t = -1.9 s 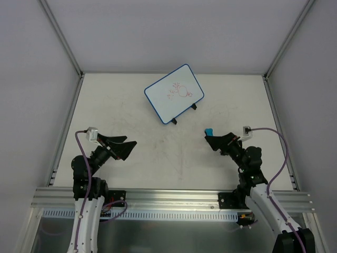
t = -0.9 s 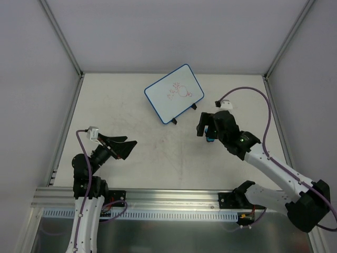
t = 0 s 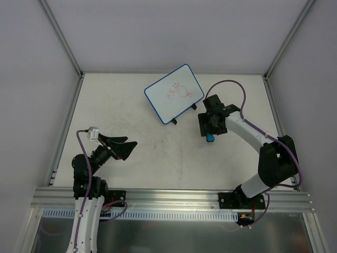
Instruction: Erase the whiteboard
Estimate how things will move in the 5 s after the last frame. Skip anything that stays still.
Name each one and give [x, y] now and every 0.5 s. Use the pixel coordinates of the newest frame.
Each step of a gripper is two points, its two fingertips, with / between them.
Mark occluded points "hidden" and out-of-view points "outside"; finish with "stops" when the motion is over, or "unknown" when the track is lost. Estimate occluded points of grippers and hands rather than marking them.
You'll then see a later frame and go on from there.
blue bone-shaped eraser: [210, 135] [210, 135] [210, 135] [210, 135] [210, 135] [210, 135] [212, 131] [212, 116] [205, 93] [197, 91] [197, 92]
left gripper: [128, 138]/[137, 142] [128, 138]/[138, 144] [129, 139]/[138, 144] [129, 139]/[138, 144] [129, 139]/[138, 144] [129, 137]/[138, 142] [131, 126]/[138, 128] [136, 102]/[142, 103] [141, 86]/[146, 87] [144, 88]/[148, 88] [148, 90]/[151, 92]
right gripper: [203, 136]/[217, 135] [201, 137]/[216, 135] [203, 136]/[215, 135] [205, 135]/[214, 134] [205, 134]/[213, 134] [206, 135]/[214, 134] [208, 132]/[216, 132] [207, 117]/[216, 117] [201, 95]/[209, 95] [193, 94]/[201, 94] [193, 94]/[201, 94]

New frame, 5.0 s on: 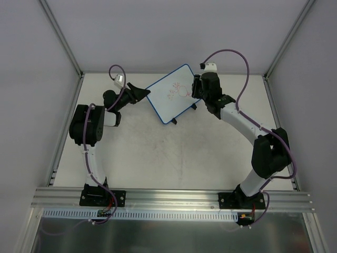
blue bone-shaped eraser: [197, 92] [195, 93] [190, 88] [182, 81] [175, 82] [173, 83] [172, 81] [174, 80] [187, 83] [193, 87] [178, 82]
right gripper: [193, 94]/[201, 94] [191, 95]/[199, 95] [186, 89]/[193, 90] [178, 80]/[186, 81] [172, 82]/[179, 83] [170, 82]/[178, 83] [169, 81]/[176, 82] [171, 80]/[179, 81] [184, 82]/[191, 84] [190, 86]/[196, 89] [175, 82]/[182, 84]

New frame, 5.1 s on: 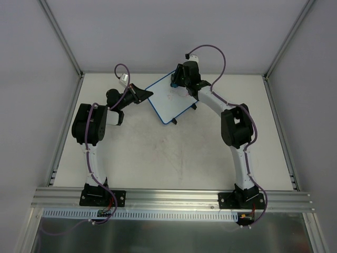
blue bone-shaped eraser: [175, 81] [169, 80] [178, 83] [191, 89] [195, 91] [182, 84] [169, 83] [170, 83] [184, 88] [191, 93] [195, 97]
right gripper: [172, 81]/[179, 83] [166, 81]/[173, 82] [174, 83]/[181, 85] [188, 87]/[194, 91] [191, 89]/[198, 93] [179, 83]/[186, 85] [166, 83]/[173, 84] [166, 83]/[173, 85] [181, 86]/[188, 90] [188, 91]/[194, 95] [191, 94]/[198, 99]

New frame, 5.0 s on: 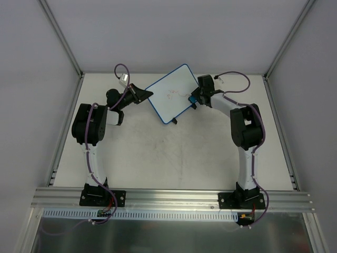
blue bone-shaped eraser: [195, 97] [182, 91] [172, 89] [164, 87] [166, 87] [181, 90] [190, 98] [185, 97] [174, 94] [168, 92] [174, 94]
right gripper: [192, 94]/[198, 99] [179, 90]/[186, 93] [169, 88]/[176, 90] [161, 87]/[169, 88] [163, 87]/[170, 88] [178, 89]/[184, 92] [186, 96]/[193, 101] [181, 95]/[188, 99] [171, 93]/[178, 95] [165, 91]/[173, 93] [171, 92]/[178, 95]

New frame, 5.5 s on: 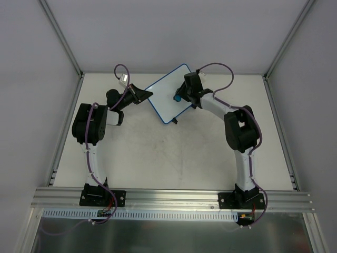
blue bone-shaped eraser: [179, 95] [188, 104] [186, 103] [172, 98] [161, 96] [169, 100] [181, 106] [186, 105] [184, 98] [183, 99] [188, 101]
right gripper: [176, 93]/[183, 97] [184, 102]/[191, 105] [183, 101]/[190, 104] [169, 97]/[176, 99] [157, 95]/[165, 96] [165, 99]/[172, 101] [177, 104]/[184, 107] [182, 104]/[189, 107] [181, 96]/[188, 100] [181, 96]/[187, 101] [185, 99]/[191, 103]

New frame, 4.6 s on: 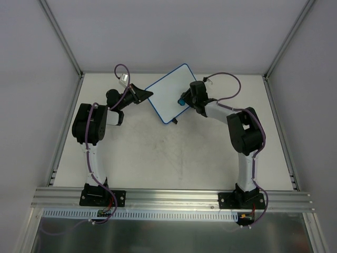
blue bone-shaped eraser: [183, 99] [189, 102] [195, 93] [209, 92] [227, 79] [218, 127] [212, 140] stops
left gripper: [152, 92]/[153, 93] [152, 92]/[153, 93] [152, 92]/[153, 93] [153, 92]/[154, 93] [153, 93]/[154, 94] [153, 93]/[154, 94] [153, 93]/[154, 94] [153, 93]/[154, 94] [153, 94]/[154, 95] [153, 96]/[156, 98] [150, 99]/[153, 100]
right gripper: [181, 97]/[187, 101] [186, 99]/[192, 104] [192, 90]/[198, 95] [205, 90]/[212, 94] [221, 81]/[230, 84] [214, 127]/[222, 127] [208, 139]/[216, 139] [206, 139]/[215, 138] [205, 139]/[216, 138] [208, 138]/[219, 138] [210, 138]/[221, 138]

